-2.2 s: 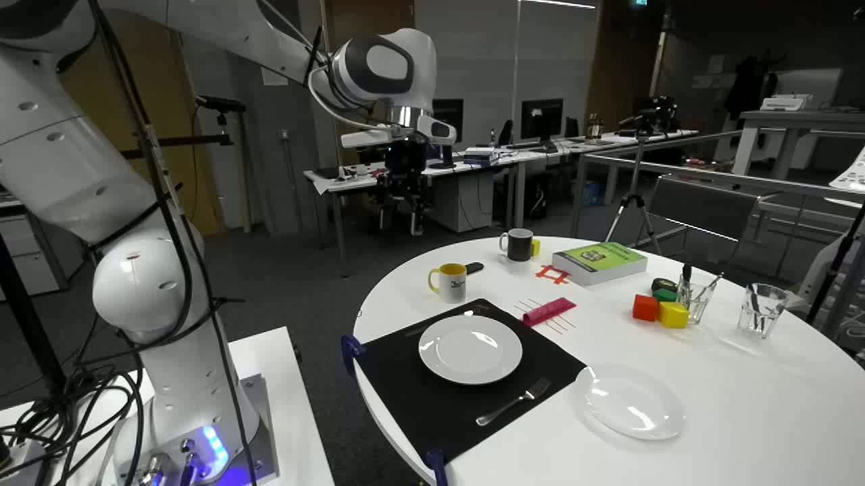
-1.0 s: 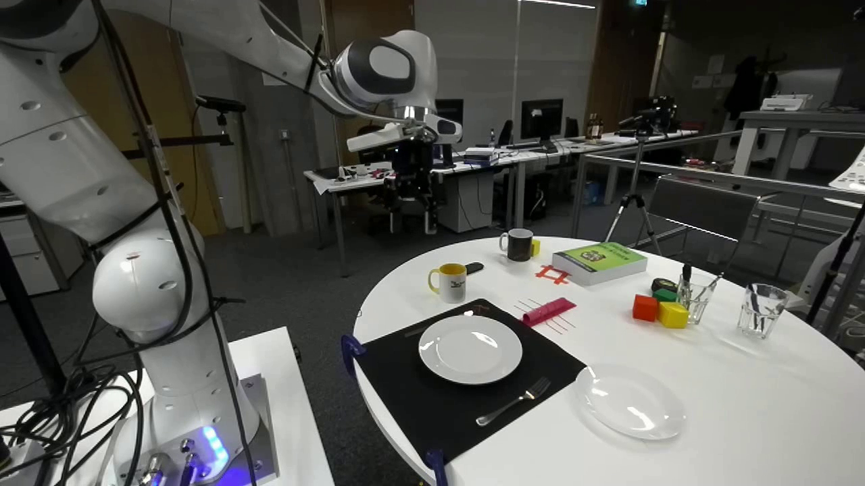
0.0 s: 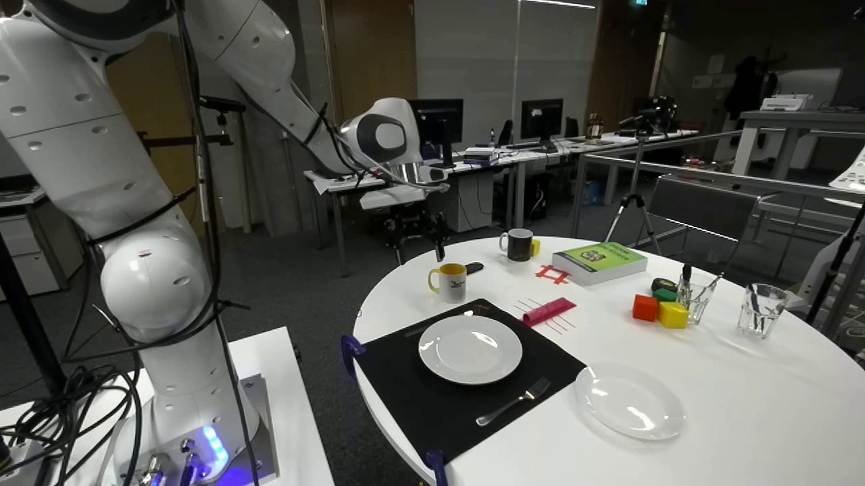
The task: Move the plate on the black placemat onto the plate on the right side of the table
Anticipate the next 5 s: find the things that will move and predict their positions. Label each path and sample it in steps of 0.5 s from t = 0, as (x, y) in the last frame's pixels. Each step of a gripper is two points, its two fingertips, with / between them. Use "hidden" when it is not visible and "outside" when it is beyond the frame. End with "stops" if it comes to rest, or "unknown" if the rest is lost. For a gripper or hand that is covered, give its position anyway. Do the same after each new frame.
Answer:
gripper: (442, 260)/(406, 264) (431, 274)/(397, 276) (434, 274)/(400, 277) (430, 279)/(397, 286) (423, 290)/(392, 301) (428, 302)/(398, 316) (439, 304)/(411, 321) (437, 312)/(411, 327) stops

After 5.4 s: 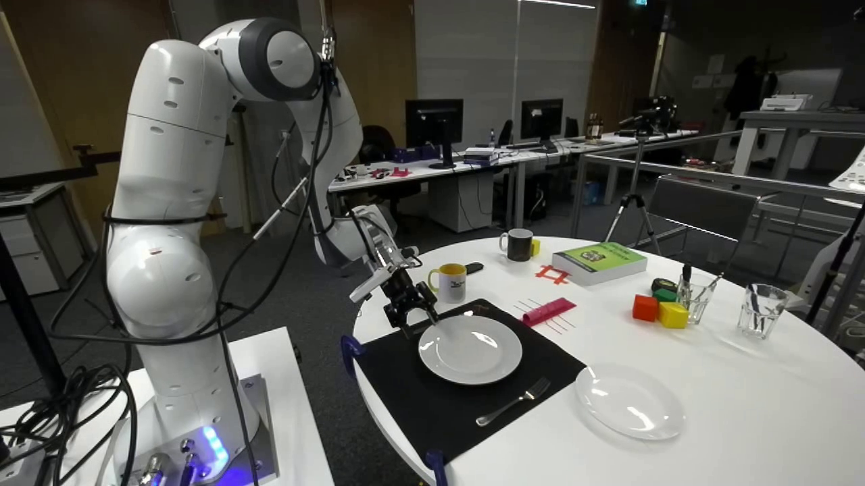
large white dinner plate: (470, 350) (470, 350) (470, 350) (470, 350) (474, 350) (485, 351) (496, 346) (495, 337) (497, 326) (504, 310) (511, 296)
gripper: (437, 323)/(413, 337) (443, 322)/(418, 338) (446, 325)/(421, 343) (450, 327)/(426, 346) (451, 329)/(429, 348) (447, 341)/(438, 349) (454, 335)/(451, 337) (456, 319)/(454, 320) (456, 310)/(455, 311) (462, 295)/(460, 297) (467, 280)/(466, 281)

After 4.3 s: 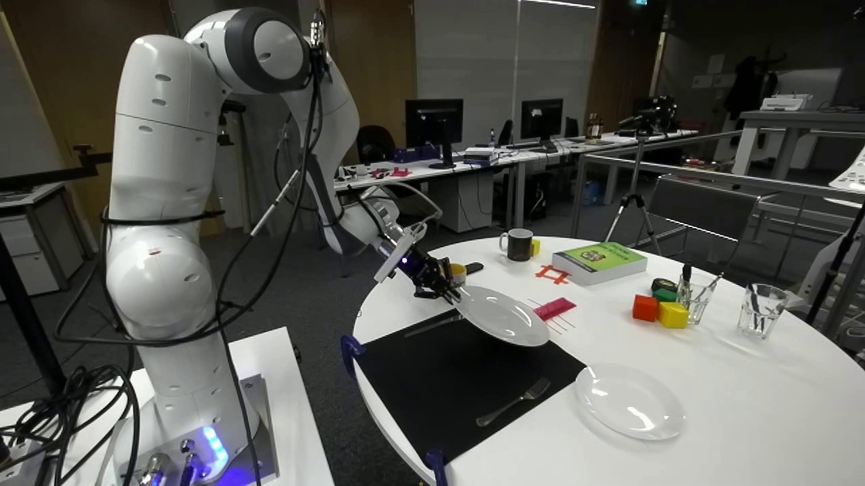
large white dinner plate: (501, 316) (509, 298) (514, 293) (518, 288) (522, 288) (526, 299) (568, 313) (614, 327) (643, 344) (657, 364) (671, 385)
gripper: (460, 300)/(458, 302) (466, 285)/(464, 286) (473, 273)/(471, 275) (475, 271)/(474, 273) (475, 271)/(474, 273) (477, 282)/(476, 284) (521, 283)/(520, 285) (554, 288)/(552, 290) (602, 309)/(599, 310) (612, 329)/(610, 331) (609, 334)/(606, 336)

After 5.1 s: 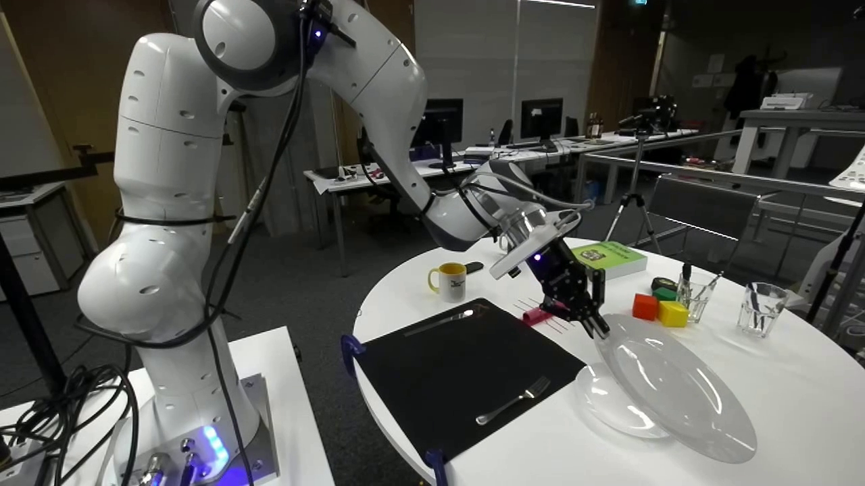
large white dinner plate: (673, 387) (663, 379) (663, 376) (654, 383) (645, 383) (642, 384) (641, 385) (641, 390) (639, 391) stops
gripper: (607, 337)/(604, 339) (595, 344)/(593, 345) (601, 341)/(599, 342) (593, 352)/(592, 354) (587, 353)/(586, 354) (580, 357)/(578, 358) (581, 357)/(579, 358) (580, 362)/(578, 363) (581, 364)/(579, 365) (585, 362)/(580, 366) (595, 346)/(575, 366)

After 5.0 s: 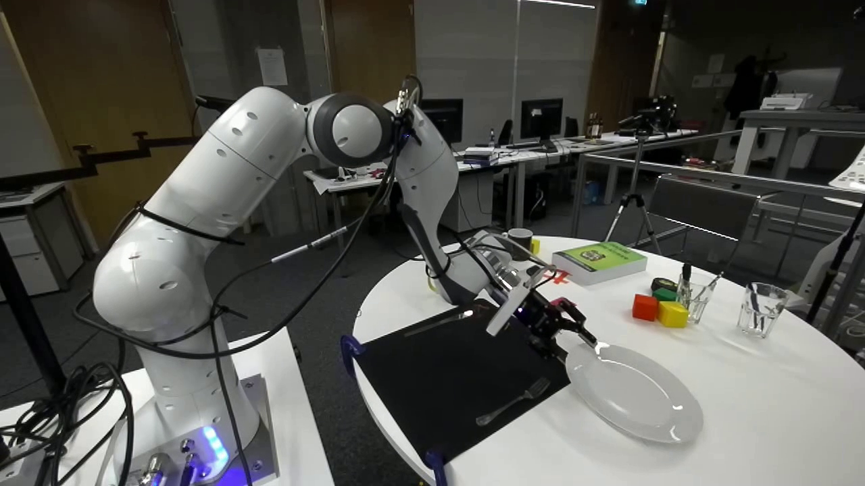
large white dinner plate: (634, 393) (630, 392) (630, 392) (644, 392) (650, 392) (652, 401) stops
gripper: (595, 346)/(575, 366) (596, 338)/(571, 364) (597, 338)/(571, 363) (616, 338)/(585, 359) (624, 339)/(589, 356) (615, 343)/(578, 355) (619, 342)/(580, 350) (611, 322)/(573, 324) (597, 280)/(561, 279) (569, 254)/(536, 252) (536, 242)/(505, 241)

